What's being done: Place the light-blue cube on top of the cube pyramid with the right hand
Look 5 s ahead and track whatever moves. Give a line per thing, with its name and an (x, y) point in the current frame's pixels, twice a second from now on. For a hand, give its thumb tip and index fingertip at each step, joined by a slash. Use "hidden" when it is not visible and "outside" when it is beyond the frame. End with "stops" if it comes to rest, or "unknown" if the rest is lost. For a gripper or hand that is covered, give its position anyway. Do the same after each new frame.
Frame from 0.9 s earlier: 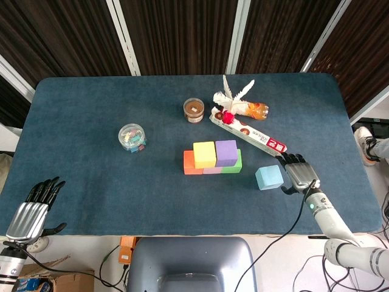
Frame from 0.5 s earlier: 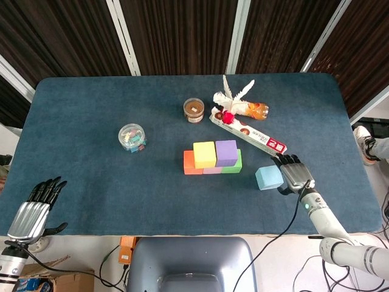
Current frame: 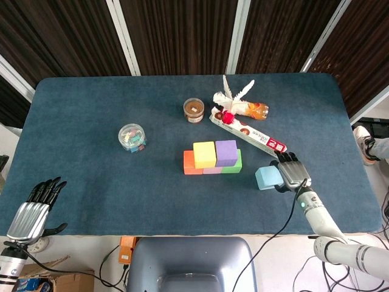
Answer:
light-blue cube: (269, 178) (270, 170) (264, 146) (227, 129) (221, 138) (219, 142) (219, 144) (221, 145) stops
right robot hand: (275, 186)/(270, 163) (277, 179)/(274, 155) (269, 157)/(268, 131) (232, 141)/(234, 113) (227, 149)/(226, 121) (224, 153)/(222, 125) (225, 155)/(222, 127) stops

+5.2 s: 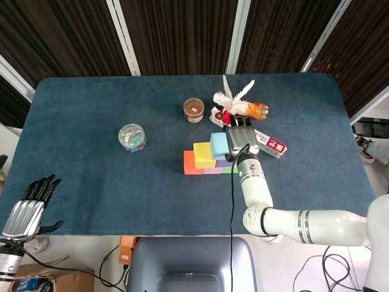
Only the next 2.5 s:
right robot hand: (226, 156)/(223, 128) (224, 156)/(222, 128) (224, 156)/(221, 120) (244, 165)/(240, 128) (315, 204)/(319, 168) (324, 221)/(330, 186)

